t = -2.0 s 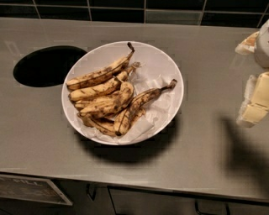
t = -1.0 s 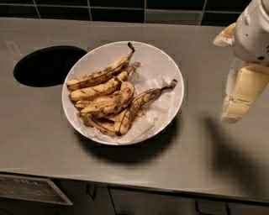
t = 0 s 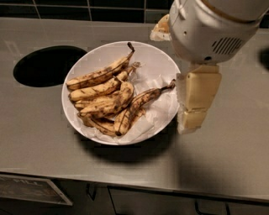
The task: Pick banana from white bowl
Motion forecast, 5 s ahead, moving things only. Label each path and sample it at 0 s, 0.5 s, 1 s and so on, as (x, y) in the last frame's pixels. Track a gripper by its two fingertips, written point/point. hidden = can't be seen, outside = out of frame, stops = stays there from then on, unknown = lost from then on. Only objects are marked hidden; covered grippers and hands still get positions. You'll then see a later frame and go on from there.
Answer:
robot gripper: (153, 38)/(184, 132) (130, 34)/(165, 128) (101, 42)/(141, 124) (98, 56)/(132, 124) (101, 68)/(132, 126) (101, 69)/(131, 126) (100, 70)/(130, 126) (100, 73)/(128, 126) (100, 80)/(123, 129) (100, 85)/(120, 129) (101, 82)/(120, 127)

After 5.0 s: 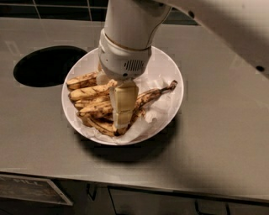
robot gripper: (101, 82)/(120, 127) (98, 81)/(117, 125) (94, 79)/(115, 122) (95, 83)/(111, 117) (95, 87)/(109, 117) (96, 89)/(110, 119) (98, 94)/(109, 119) (98, 98)/(109, 120) (100, 101)/(110, 121) (101, 101)/(110, 121) (101, 100)/(109, 118)

